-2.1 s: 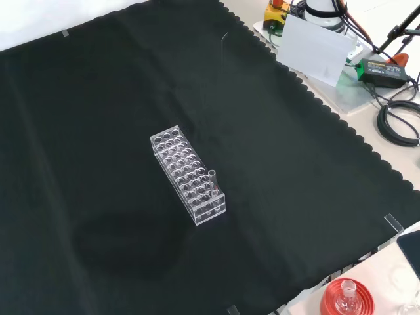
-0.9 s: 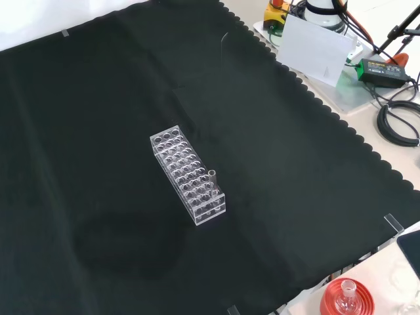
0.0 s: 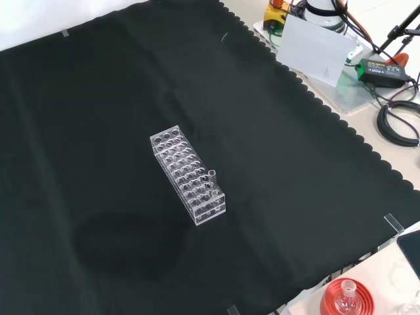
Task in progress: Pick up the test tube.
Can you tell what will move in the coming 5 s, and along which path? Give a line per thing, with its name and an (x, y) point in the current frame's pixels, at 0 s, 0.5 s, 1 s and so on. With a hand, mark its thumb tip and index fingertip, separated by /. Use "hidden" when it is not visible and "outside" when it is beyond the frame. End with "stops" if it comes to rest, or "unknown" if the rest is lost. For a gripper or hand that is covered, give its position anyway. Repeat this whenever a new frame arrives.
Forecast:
white five-fingered robot hand: outside outside outside (232, 22)/(183, 27) (236, 49)/(187, 57) (239, 71)/(192, 83) (242, 91)/(197, 104) (245, 113)/(201, 128) (248, 134)/(205, 151) (247, 153)/(205, 170) (241, 165)/(200, 183)

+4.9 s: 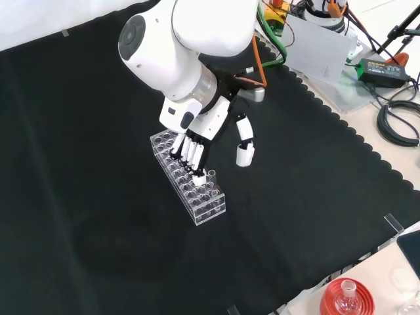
white five-fingered robot hand: (243, 164)/(201, 182) (235, 167)/(196, 186) (236, 169)/(201, 186) (237, 175)/(206, 190) (232, 175)/(207, 188) (226, 173)/(205, 184) (228, 175)/(208, 185) (229, 177)/(212, 184) (227, 178)/(214, 182) (225, 176)/(213, 181) (223, 173)/(212, 178)

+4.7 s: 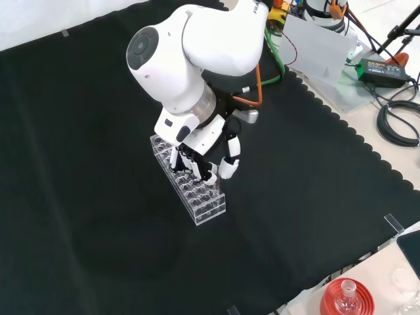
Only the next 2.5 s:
clear glass test tube: (217, 186) (216, 182) (215, 178) (214, 173) (211, 167) (209, 161)
white five-fingered robot hand: (224, 175)/(213, 180) (223, 172)/(212, 177) (221, 169)/(211, 173) (220, 163)/(210, 168) (219, 155)/(208, 160) (218, 147)/(207, 152)

